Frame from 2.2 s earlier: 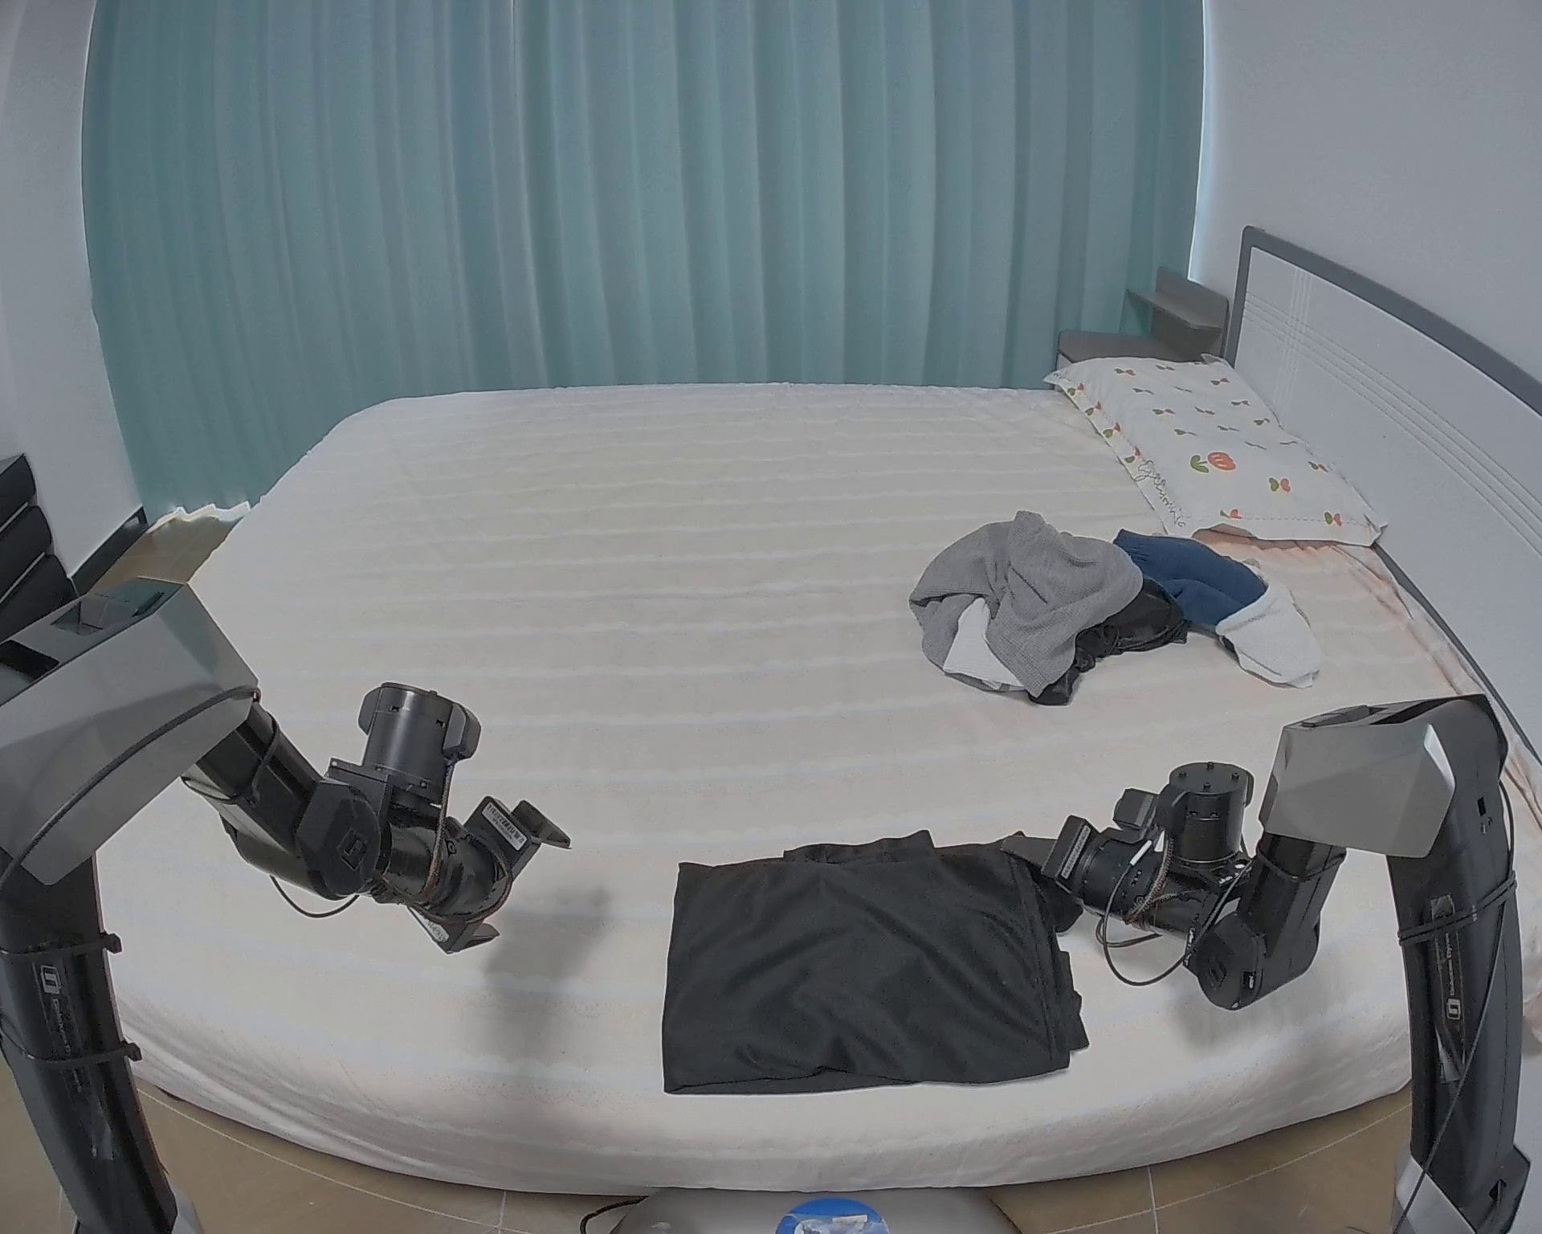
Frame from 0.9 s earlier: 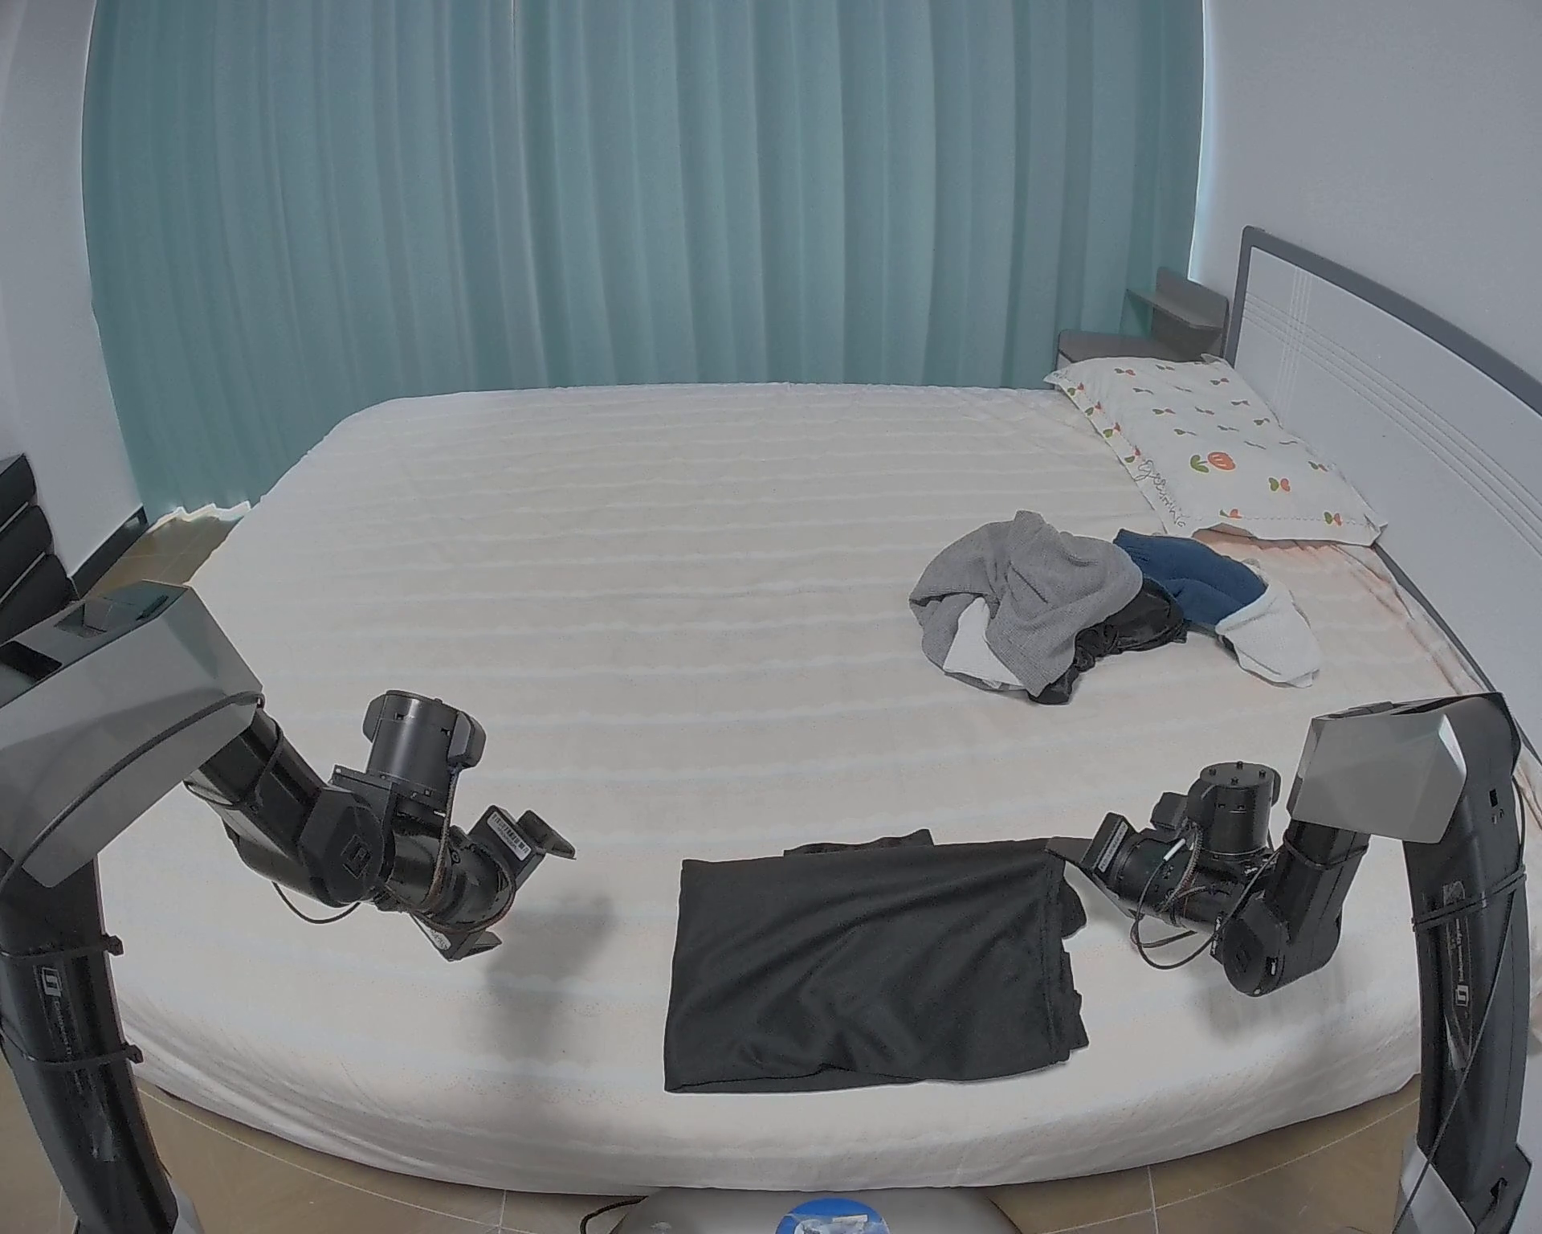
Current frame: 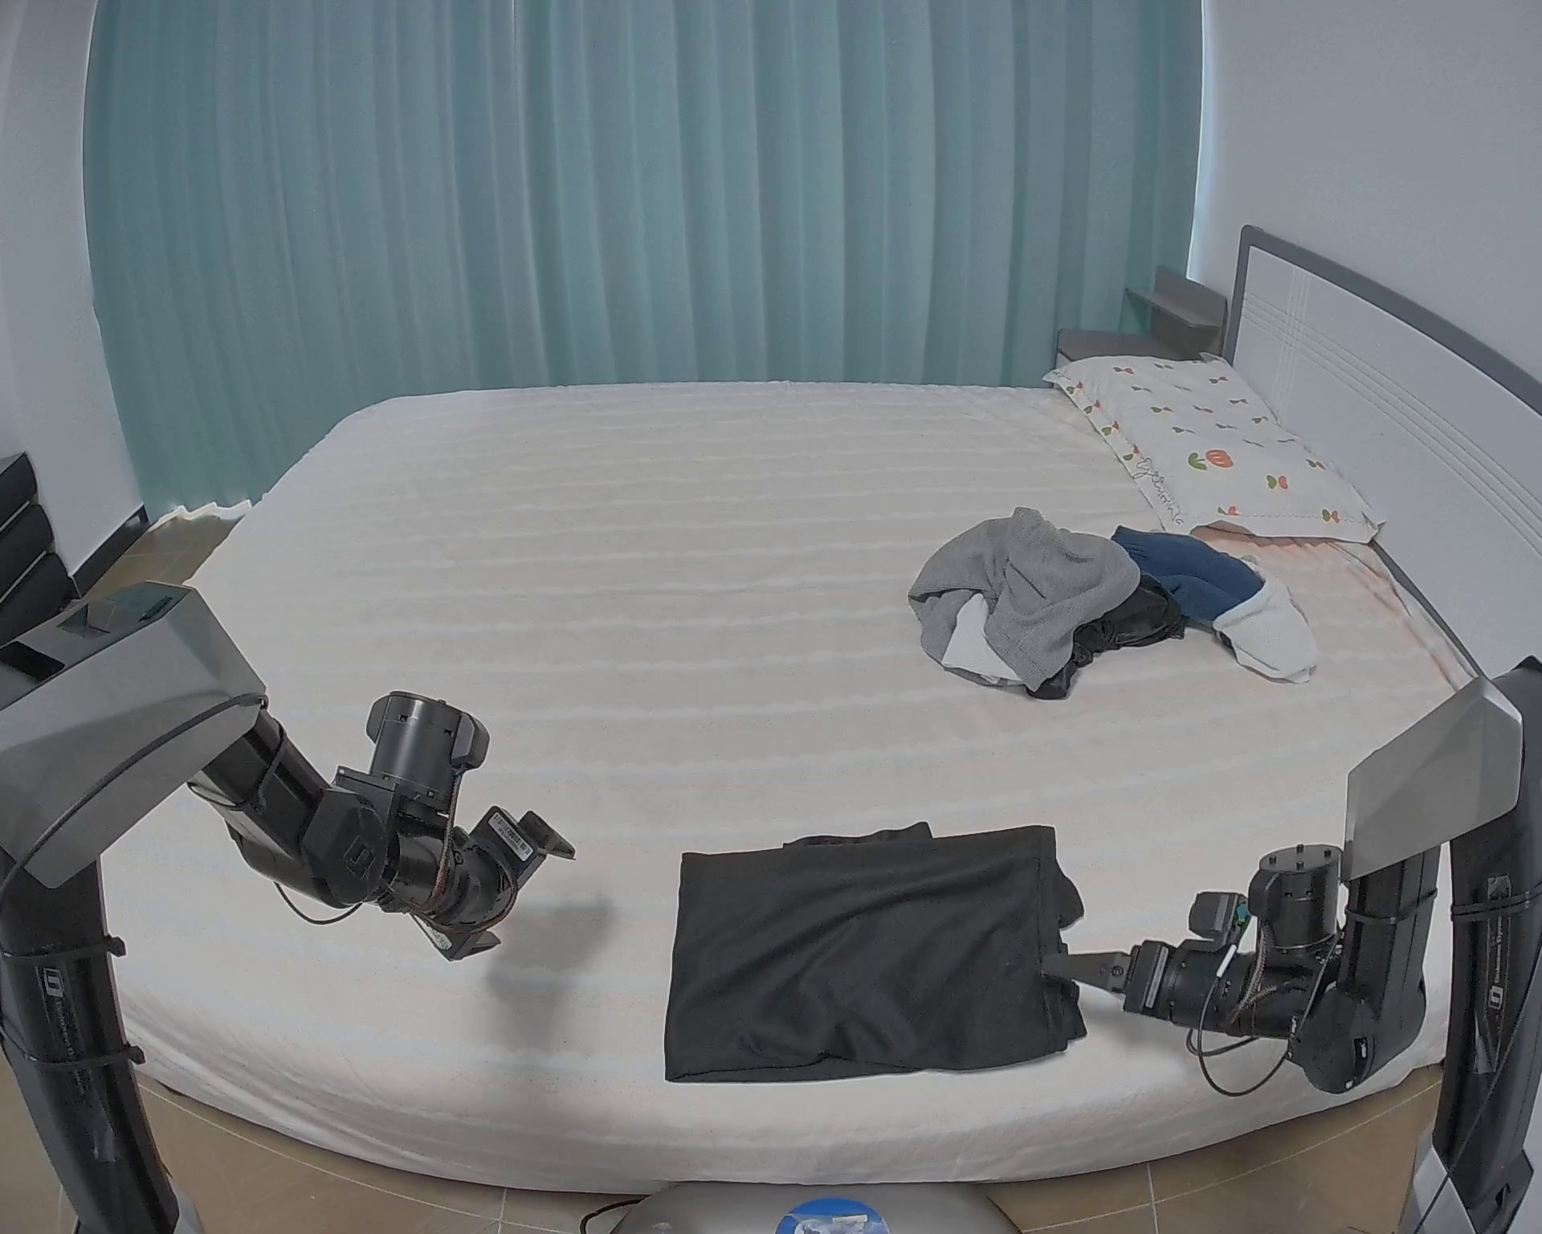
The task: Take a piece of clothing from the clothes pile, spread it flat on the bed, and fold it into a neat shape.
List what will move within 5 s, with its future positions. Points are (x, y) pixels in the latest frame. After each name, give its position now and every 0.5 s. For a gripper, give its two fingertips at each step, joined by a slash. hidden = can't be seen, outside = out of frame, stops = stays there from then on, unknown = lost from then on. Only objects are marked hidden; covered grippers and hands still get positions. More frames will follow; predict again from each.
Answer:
robot's right gripper: (1051, 964)/(1111, 982) (1024, 960)/(1087, 973) (1017, 965)/(1085, 977) (1029, 989)/(1064, 993) (1080, 992)/(1084, 993) (1086, 996)/(1098, 997) (1048, 890)/(1112, 906) (1028, 788)/(1082, 828) (1024, 780)/(1075, 822) (1045, 816)/(1048, 819) (1060, 808)/(1063, 810)

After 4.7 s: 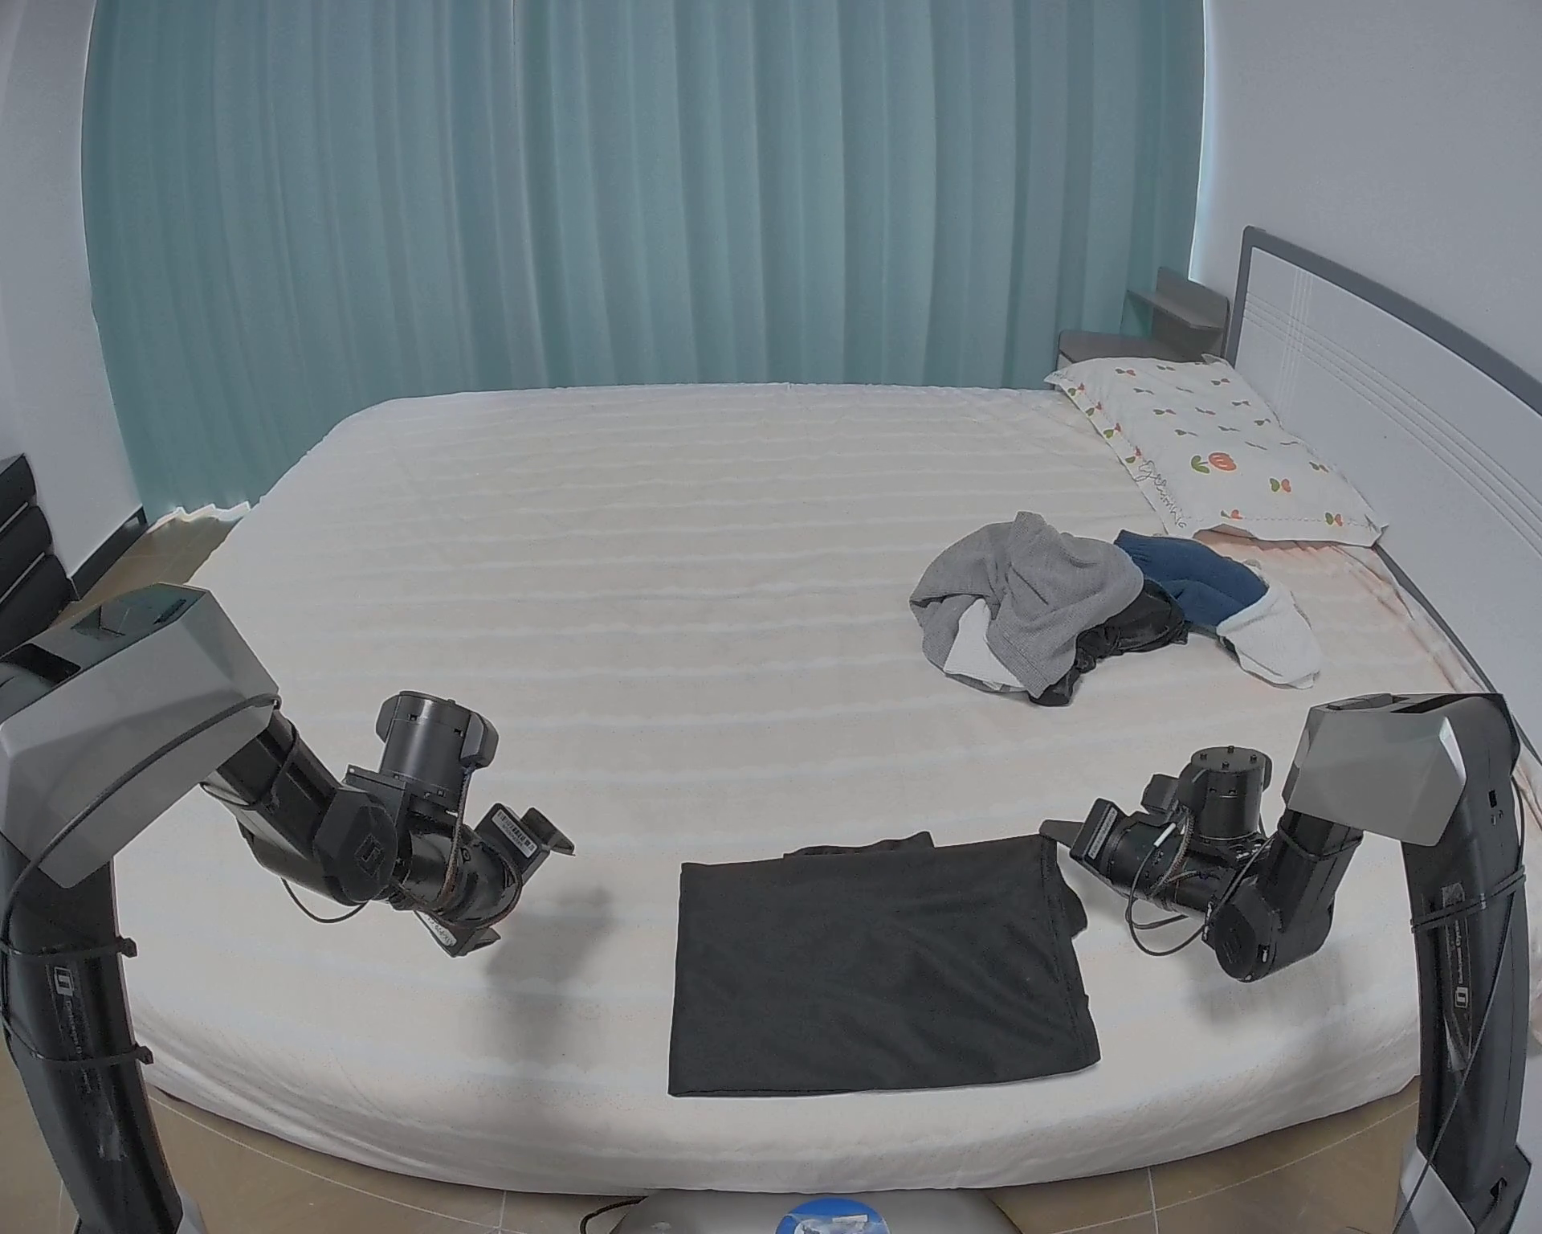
black folded garment: (879, 969) (882, 966) (879, 966) (878, 948) (877, 930) (818, 934) (794, 941) stops
robot's left gripper: (497, 935)/(568, 852) (497, 936)/(568, 854) (498, 938)/(568, 854) (509, 945)/(579, 857) (545, 957)/(619, 867) (560, 950)/(642, 868) (567, 913)/(666, 873) (586, 940)/(683, 906) (587, 939)/(685, 907) (631, 936)/(638, 934) (630, 941)/(637, 938)
robot's right gripper: (1050, 814)/(1053, 816) (1060, 810)/(1063, 813) (1049, 753)/(1100, 800) (1135, 769)/(1183, 827) (1197, 815)/(1228, 886) (1179, 858)/(1213, 927) (1168, 887)/(1207, 950) (1158, 902)/(1199, 962) (1151, 910)/(1194, 969) stops

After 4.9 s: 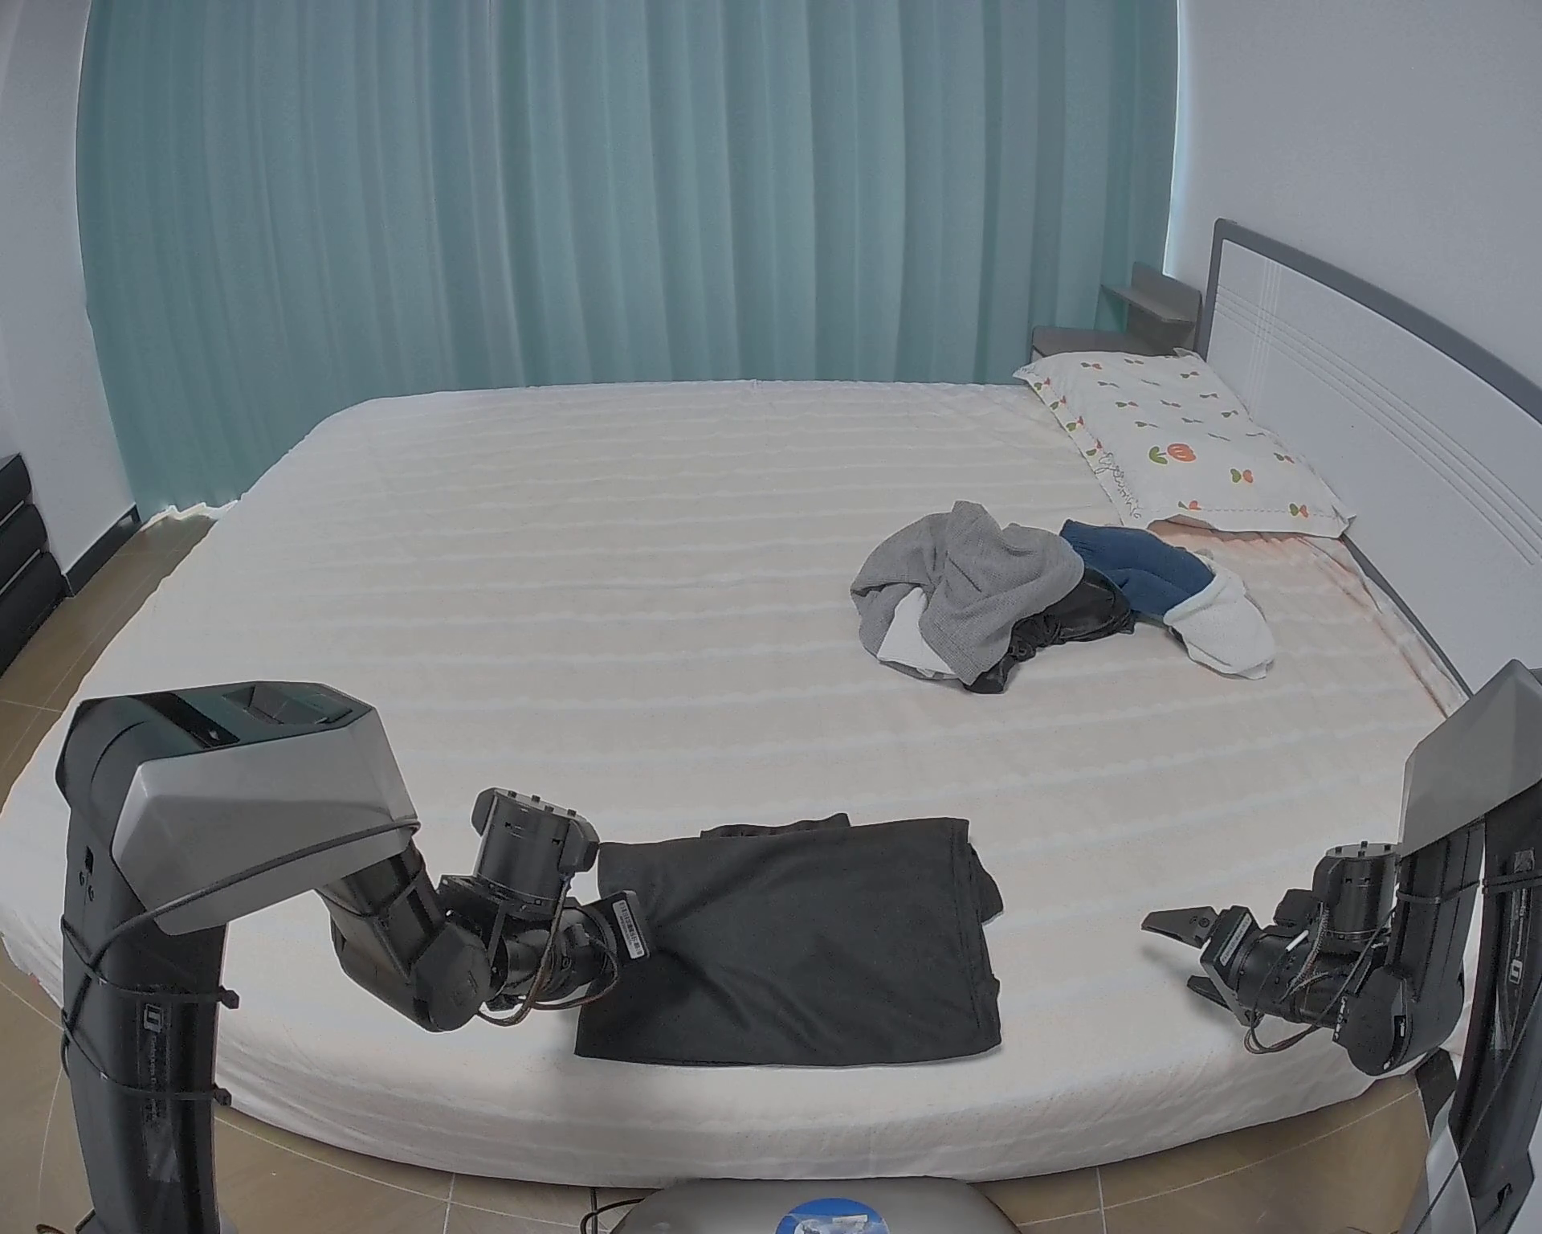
black folded garment: (790, 945) (805, 948) (819, 951) (823, 956) (824, 961) (821, 964) (819, 973) stops
robot's left gripper: (629, 940)/(636, 938) (631, 939)/(638, 937) (626, 941)/(633, 939) (625, 937)/(632, 934) (625, 933)/(631, 930) (625, 934)/(632, 931) (625, 937)/(631, 935) (588, 952)/(668, 919) (565, 923)/(653, 870) (439, 787)/(528, 717) (210, 698)/(309, 636)
robot's right gripper: (1150, 912)/(1194, 971) (1149, 915)/(1194, 972) (1127, 921)/(1174, 976) (1097, 932)/(1149, 983) (1087, 931)/(1141, 981) (1084, 932)/(1138, 981) (1084, 932)/(1138, 982) (1084, 933)/(1138, 982) (1101, 913)/(1154, 964) (1144, 849)/(1215, 880) (1291, 803)/(1372, 809)

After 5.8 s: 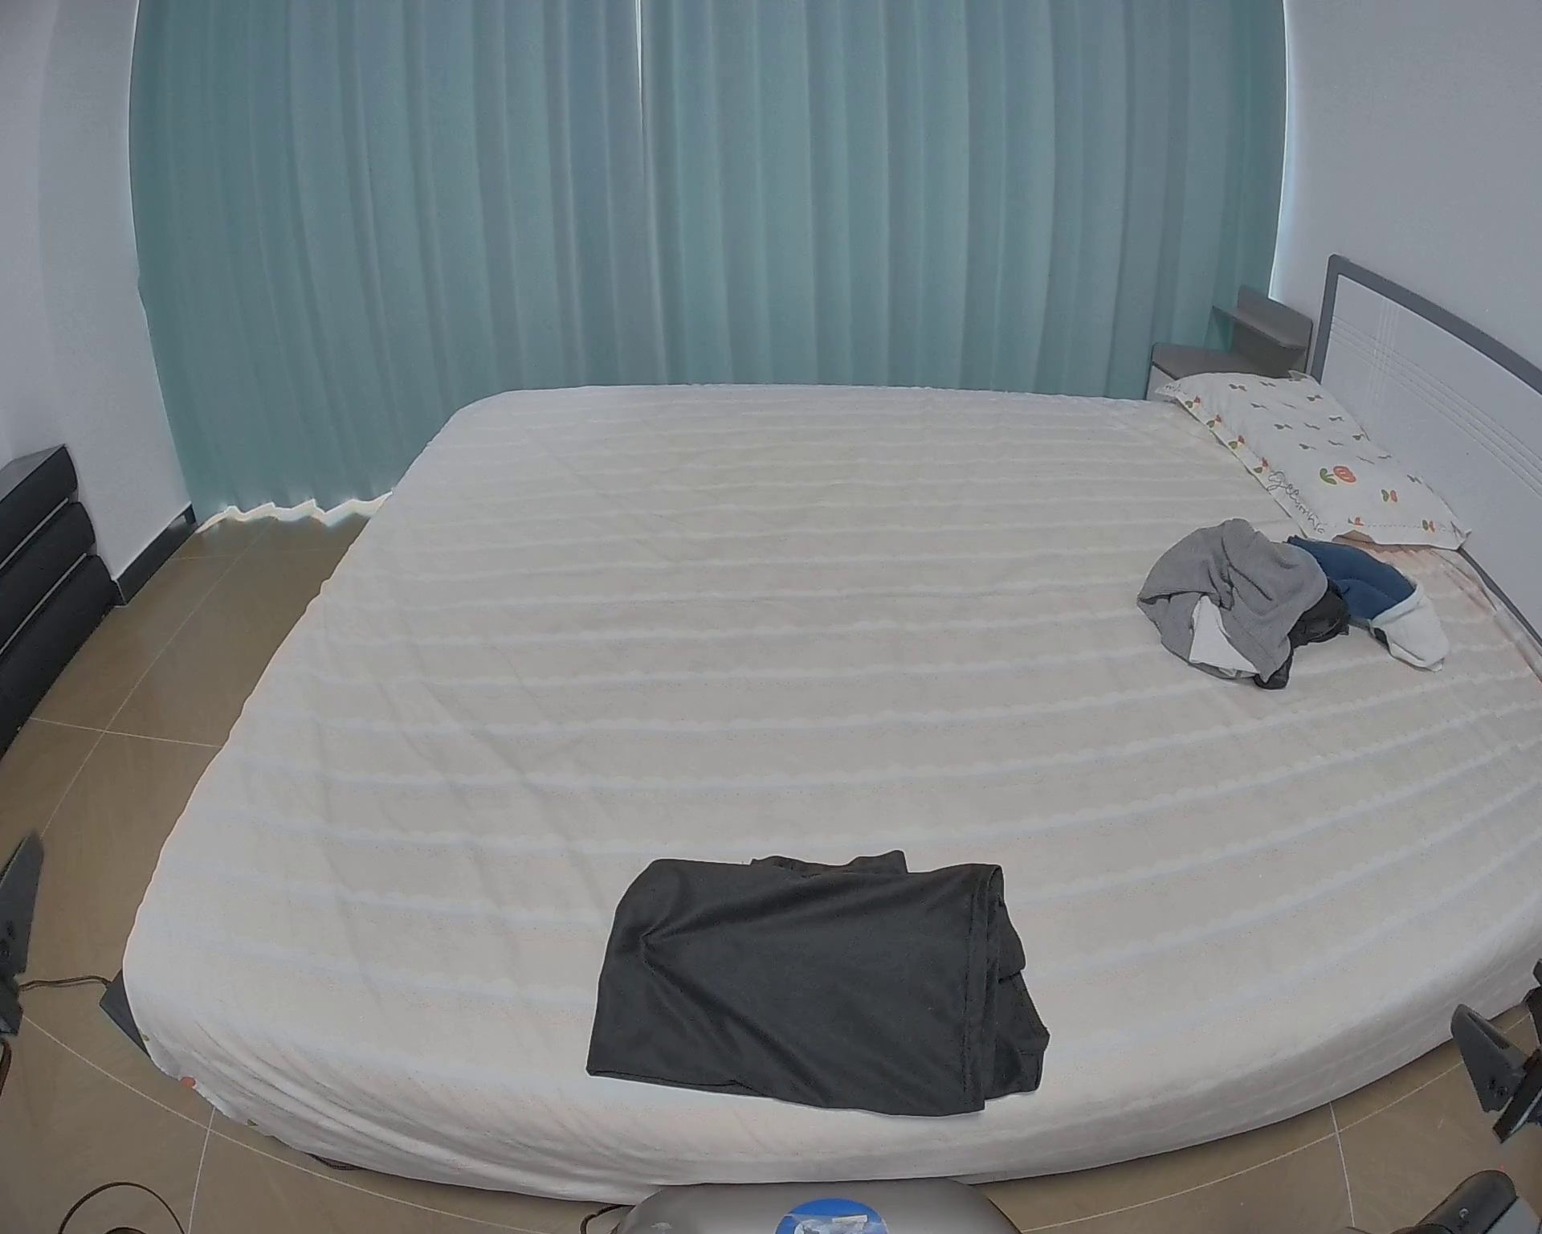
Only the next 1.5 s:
robot's left gripper: outside/(25, 858) outside/(24, 957) (5, 988)/(95, 1004) (69, 1029)/(173, 1070)
robot's right gripper: (1476, 999)/outside (1517, 1011)/outside (1493, 993)/outside (1463, 1021)/(1540, 975)

